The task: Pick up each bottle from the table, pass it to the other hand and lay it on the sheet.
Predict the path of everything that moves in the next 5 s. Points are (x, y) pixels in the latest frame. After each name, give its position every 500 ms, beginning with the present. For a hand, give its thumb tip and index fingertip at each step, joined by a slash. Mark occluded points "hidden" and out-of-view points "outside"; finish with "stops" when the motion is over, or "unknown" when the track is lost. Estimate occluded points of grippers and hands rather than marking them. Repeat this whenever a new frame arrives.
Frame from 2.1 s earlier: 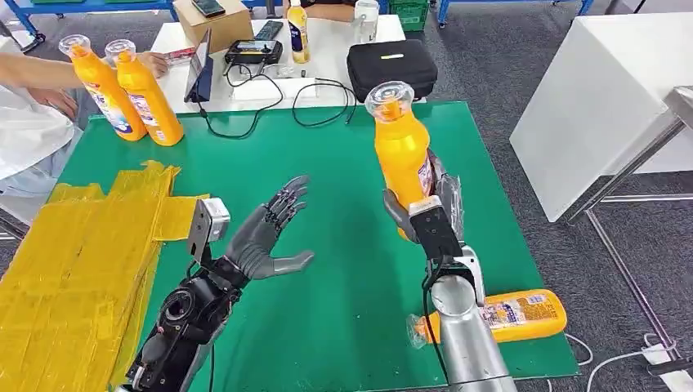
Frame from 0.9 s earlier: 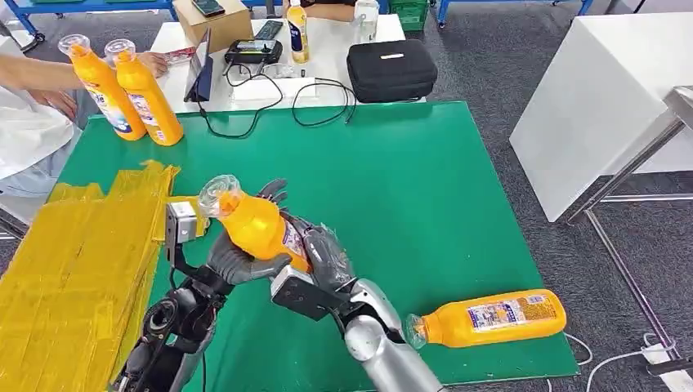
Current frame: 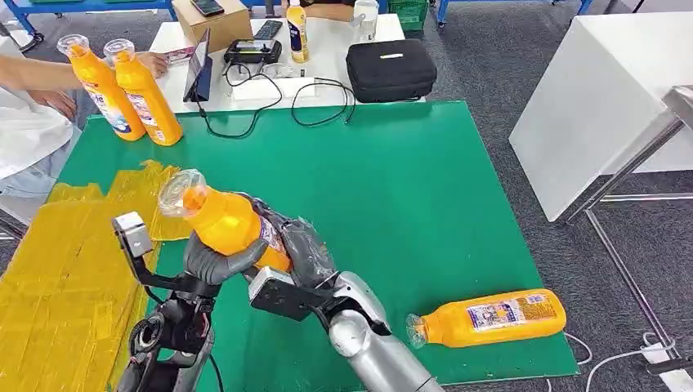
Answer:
orange bottle with clear cap: (232, 225) (201, 217) (157, 203) (132, 181) (147, 225) (132, 242) (113, 256) (102, 253) (130, 231) (138, 230) (144, 224)
left robot hand: (265, 241)/(248, 196) (232, 223)/(201, 179) (162, 193)/(136, 161) (166, 184)/(121, 144) (186, 224)/(189, 196) (174, 240)/(178, 212) (158, 252)/(161, 225) (139, 252)/(141, 224) (165, 240)/(153, 207) (171, 235)/(159, 202) (167, 215)/(125, 172)
right robot hand: (251, 269)/(257, 203) (228, 260)/(228, 196) (269, 265)/(299, 174) (314, 239)/(368, 143) (380, 222)/(458, 121) (387, 226)/(468, 126) (391, 228)/(471, 130) (383, 231)/(458, 134) (364, 230)/(428, 128) (361, 230)/(423, 129) (360, 230)/(422, 130)
human hand on the left: (158, 55)/(169, 62) (152, 51)/(162, 55) (152, 51)/(163, 57) (152, 51)/(163, 57) (149, 52)/(161, 58) (149, 52)/(161, 61) (148, 53)/(160, 64) (149, 53)/(162, 58) (152, 51)/(163, 56) (91, 59)/(104, 69) (65, 107)/(74, 124)

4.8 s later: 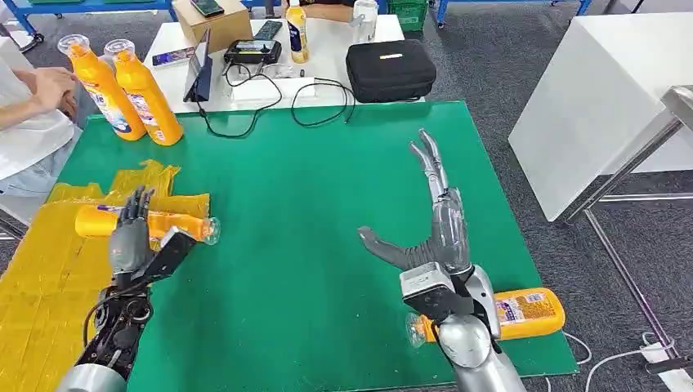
orange bottle with clear cap: (143, 225) (146, 222) (131, 223) (87, 191) (51, 128) (77, 109) stops
orange bottle with clear cap: (491, 318) (491, 318) (491, 318) (490, 318) (489, 319) (491, 322) (497, 330) (506, 343) (514, 350) stops
left robot hand: (173, 230)/(153, 189) (158, 194)/(84, 145) (150, 192)/(63, 142) (130, 192)/(36, 146) (109, 191)/(14, 152) (116, 188)/(18, 146) (122, 184)/(25, 141) (125, 182)/(31, 139) (128, 181)/(34, 140) (139, 184)/(49, 145) (146, 186)/(59, 150)
right robot hand: (360, 230)/(421, 130) (360, 230)/(422, 131) (355, 240)/(401, 141) (392, 269)/(408, 183) (456, 298)/(447, 232) (465, 301)/(461, 235) (473, 319)/(468, 251) (485, 327)/(477, 259) (477, 324)/(472, 255) (427, 321)/(428, 243) (393, 326)/(393, 245)
human hand on the left: (65, 70)/(78, 79) (64, 162)/(69, 191) (77, 174)/(58, 208) (77, 161)/(69, 193) (71, 133)/(104, 154) (76, 115)/(107, 131) (99, 76)/(119, 87) (155, 55)/(169, 62) (155, 54)/(168, 61) (162, 52)/(173, 61) (167, 51)/(178, 61)
human hand on the right: (74, 96)/(76, 115) (74, 100)/(77, 118) (75, 99)/(79, 117) (75, 98)/(80, 116) (66, 92)/(72, 110) (49, 82)/(59, 99) (45, 79)/(57, 95) (43, 78)/(55, 93) (43, 78)/(55, 93) outside outside

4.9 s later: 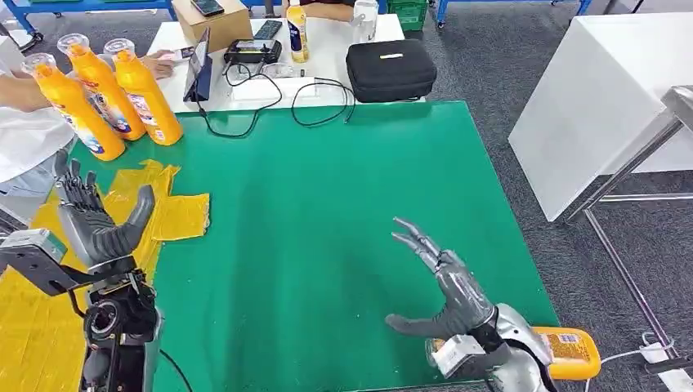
orange bottle with clear cap: (518, 351) (518, 351) (518, 351) (518, 351) (518, 351) (518, 351) (518, 351) (517, 346) (512, 338) (490, 319) (456, 280)
left robot hand: (147, 186)/(61, 149) (141, 185)/(54, 150) (137, 185)/(49, 151) (135, 189)/(48, 156) (133, 193)/(47, 161) (133, 194)/(47, 163) (135, 196)/(50, 164) (139, 196)/(56, 164) (143, 196)/(62, 164) (144, 197)/(63, 164) (158, 199)/(81, 161)
right robot hand: (387, 318)/(393, 233) (417, 359)/(393, 292) (436, 378)/(396, 320) (472, 382)/(434, 322) (508, 385)/(476, 323) (523, 388)/(501, 322) (524, 384)/(511, 321) (512, 374)/(508, 317) (499, 361)/(503, 311) (483, 342)/(487, 295) (454, 306)/(463, 259)
human hand on the left: (167, 51)/(178, 62) (169, 52)/(181, 60) (162, 52)/(174, 58) (156, 51)/(167, 57) (153, 50)/(163, 57) stops

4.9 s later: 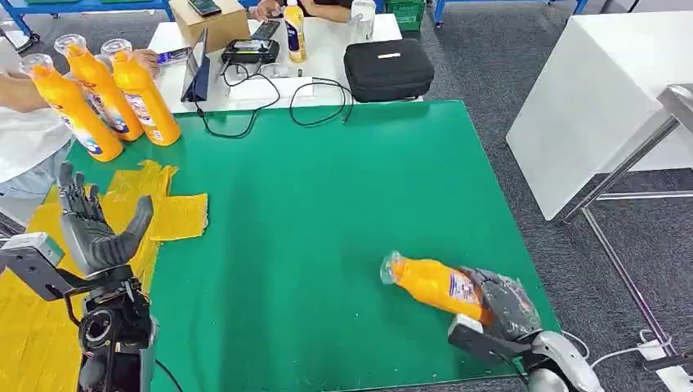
orange bottle with clear cap: (456, 292) (458, 231) (395, 194) (313, 199) (279, 211) (270, 217) (264, 221) (250, 221) (208, 215) (163, 216) (122, 231)
left robot hand: (146, 196)/(66, 162) (206, 209)/(143, 155) (287, 231)/(253, 157) (316, 233)/(289, 168) (309, 229)/(284, 179) (299, 229)/(280, 186) (292, 228)/(278, 192) (277, 221)/(259, 188) (237, 209)/(217, 176) (204, 214)/(191, 178) (163, 228)/(159, 197)
right robot hand: (457, 317)/(460, 269) (443, 260)/(475, 219) (379, 227)/(417, 190) (308, 243)/(335, 194) (279, 260)/(301, 205) (270, 263)/(293, 212) (263, 266)/(287, 218) (280, 262)/(314, 200) (320, 247)/(371, 163) (343, 237)/(398, 148) (340, 242)/(390, 148)

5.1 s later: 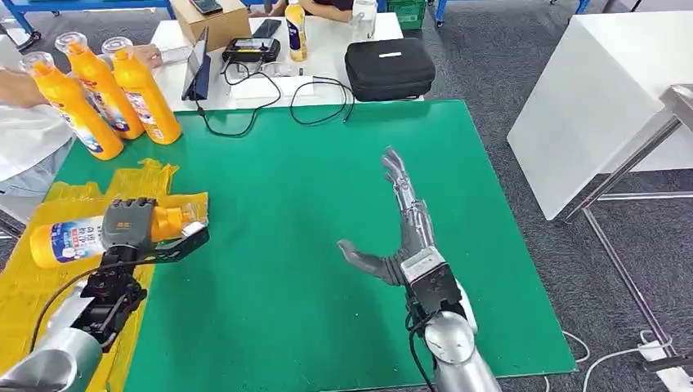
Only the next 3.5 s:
orange bottle with clear cap: (114, 234) (112, 243) (118, 245) (131, 243) stops
left robot hand: (155, 231)/(153, 200) (151, 239)/(151, 209) (158, 240)/(157, 209) (183, 236)/(179, 200) (193, 234)/(176, 188) (202, 232)/(173, 177) (222, 231)/(190, 170) (258, 250)/(230, 186)
right robot hand: (339, 243)/(389, 148) (332, 250)/(377, 158) (328, 252)/(372, 160) (327, 251)/(368, 159) (336, 248)/(378, 159) (345, 246)/(389, 158) (357, 249)/(403, 165) (376, 252)/(426, 177)
human hand on the left: (152, 45)/(162, 55) (151, 46)/(162, 56) (154, 49)/(166, 58) (157, 51)/(169, 60) (155, 53)/(167, 62) (153, 54)/(166, 64) (121, 67)/(131, 77) (42, 105)/(49, 119)

